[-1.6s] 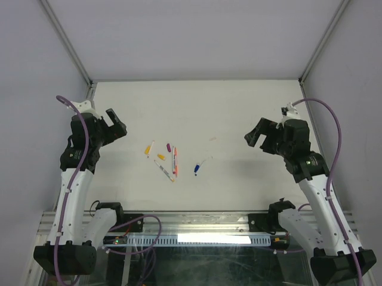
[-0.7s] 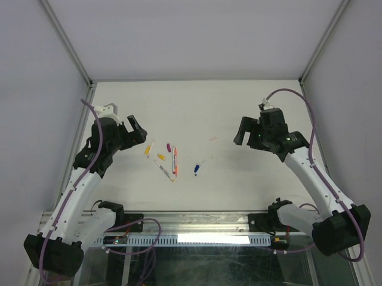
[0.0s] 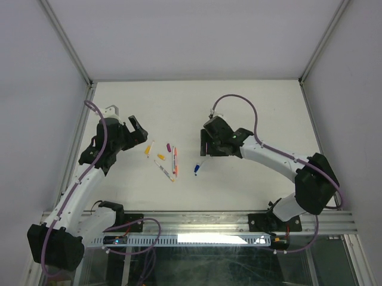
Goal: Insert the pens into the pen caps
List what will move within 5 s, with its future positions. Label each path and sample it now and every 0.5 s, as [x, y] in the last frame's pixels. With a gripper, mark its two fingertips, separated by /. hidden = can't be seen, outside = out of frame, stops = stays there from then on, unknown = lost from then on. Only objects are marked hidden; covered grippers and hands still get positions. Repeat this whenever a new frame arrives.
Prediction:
white pen with blue end: [201, 166] [203, 168] [204, 169] [202, 169] [202, 169] [206, 168] [202, 145] [200, 132] hidden hidden hidden
robot's left gripper: [128, 140]/[146, 133] [127, 138]/[146, 131] [127, 138]/[146, 131] [127, 138]/[146, 131] [127, 138]/[146, 131] [130, 138]/[148, 132] [158, 134]/[173, 132] [193, 141]/[202, 144] [199, 137]/[203, 138] [178, 126]/[184, 126] [165, 126]/[172, 126]
robot's right gripper: [202, 152]/[215, 152] [202, 161]/[210, 161] [202, 164]/[209, 165] [202, 164]/[207, 164] [202, 167]/[205, 167] [207, 168]/[207, 168] [202, 141]/[202, 141] [201, 127]/[202, 127] [202, 127]/[202, 127] [216, 134]/[216, 134] [219, 139]/[219, 139]

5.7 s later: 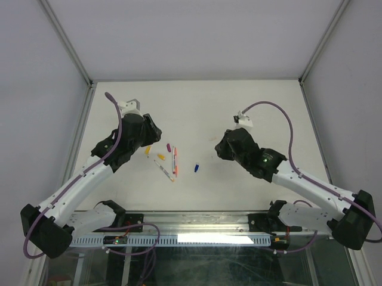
white pen with yellow end: [164, 171] [164, 171] [164, 171] [164, 171] [164, 171] [163, 172] [176, 155] [184, 138] [184, 134] [184, 133] [180, 132]
robot's left gripper: [152, 134]/[160, 131] [139, 142]/[148, 137] [116, 144]/[125, 137] [104, 144]/[114, 135] [101, 144]/[111, 135] [100, 145]/[114, 133] [116, 134]/[132, 125] [167, 137]/[179, 136] [179, 133]/[186, 133] [187, 135]/[188, 135] [184, 137]/[186, 137]
robot's right gripper: [216, 147]/[218, 147] [198, 151]/[202, 151] [162, 161]/[169, 158] [159, 166]/[164, 163] [159, 168]/[163, 165] [160, 167]/[160, 167] [172, 150]/[172, 150] [185, 132]/[185, 132] [185, 127]/[185, 127] [184, 124]/[185, 124] [185, 127]/[189, 128]

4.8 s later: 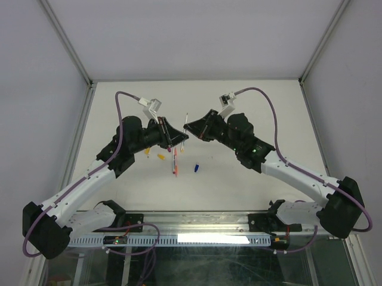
white pen with yellow end: [184, 132] [170, 133] [157, 134] [142, 138] [112, 134] [103, 134] [103, 135] stops
robot's left gripper: [186, 135]/[188, 135] [168, 133]/[170, 133] [159, 137]/[161, 137] [142, 140]/[145, 140] [112, 135]/[115, 134] [105, 136]/[108, 135] [106, 138]/[108, 137] [107, 138]/[110, 137] stops
robot's right gripper: [185, 125]/[186, 125] [190, 129]/[198, 128] [193, 140]/[202, 140] [168, 153]/[176, 151] [148, 153]/[156, 148] [139, 153]/[146, 143] [141, 155]/[147, 144] [143, 154]/[148, 145] [143, 155]/[148, 146] stops

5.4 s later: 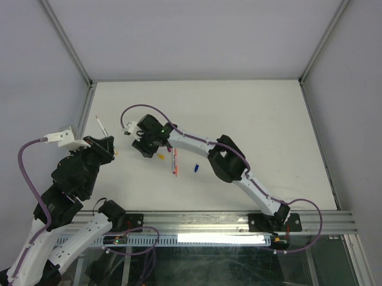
white pen with yellow end: [106, 135] [110, 134] [117, 132] [125, 130] [125, 130] [125, 131] [128, 133] [130, 136] [130, 140] stops
robot's left gripper: [110, 137]/[112, 136] [110, 137]/[113, 137] [123, 134]/[126, 133] [127, 133]/[130, 132] [128, 133]/[130, 132] [128, 133]/[130, 132] [130, 135]/[133, 134] [133, 138]/[135, 138] [132, 142]/[134, 142] stops
robot's right gripper: [145, 155]/[148, 148] [151, 151]/[155, 144] [188, 181]/[192, 173] [197, 192]/[199, 184] [196, 197]/[199, 184] [189, 186]/[197, 174] [192, 181]/[203, 171] [199, 200]/[196, 184] [201, 200]/[194, 189] [200, 197]/[194, 189] [202, 195]/[197, 189]

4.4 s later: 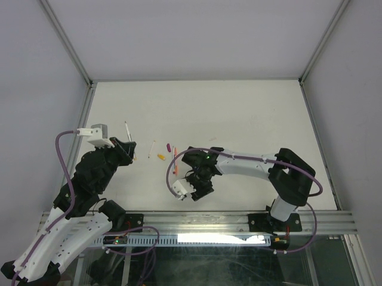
white pen with yellow end: [130, 141] [129, 140] [128, 140] [128, 141] [131, 139] [134, 136] [134, 136] [136, 136] [147, 137] [163, 141] [177, 147]
yellow pen cap: hidden hidden hidden [201, 190] [200, 191] [200, 190] [201, 190] [202, 192] [200, 187] [202, 175] [206, 162]
robot's left gripper: [132, 143]/[135, 142] [131, 142]/[133, 142] [131, 142]/[133, 142] [131, 143]/[133, 142] [133, 142]/[135, 141] [135, 139]/[137, 138] [136, 139]/[138, 138] [137, 139]/[139, 138] [149, 140]/[151, 140] [163, 140]/[165, 140] [177, 150]/[179, 150]
robot's right gripper: [201, 197]/[194, 188] [202, 195]/[197, 189] [199, 194]/[195, 190] [197, 193]/[196, 192] [196, 191]/[197, 190] [199, 188]/[201, 187] [199, 190]/[202, 188] [199, 189]/[201, 188] [198, 185]/[199, 185] [201, 172]/[203, 172] [207, 163]/[208, 163]

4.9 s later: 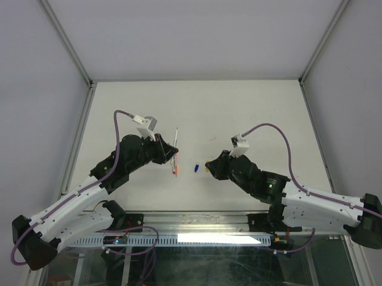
white pen with yellow end: [175, 147] [181, 150] [184, 155] stops
yellow pen cap: [207, 166] [203, 151] [202, 125] [200, 125] [198, 127] [196, 128] [195, 131] [195, 132] [194, 134] [192, 136] [190, 138]
robot's left gripper: [175, 149]/[177, 149] [183, 152]/[184, 153] [187, 158]/[188, 159] [187, 159]/[188, 160] [187, 158]/[188, 160] [188, 157]/[188, 159] [187, 156]/[188, 158] [186, 155]/[187, 157] stops
robot's right gripper: [207, 164]/[208, 164] [204, 153]/[205, 153] [203, 121]/[204, 121] [200, 122]/[201, 122] [198, 124]/[199, 124] [196, 126]/[197, 126] [195, 128]/[196, 128] [195, 130]/[196, 129] [194, 133]/[195, 133] [194, 133]/[194, 133] [189, 136]/[190, 136]

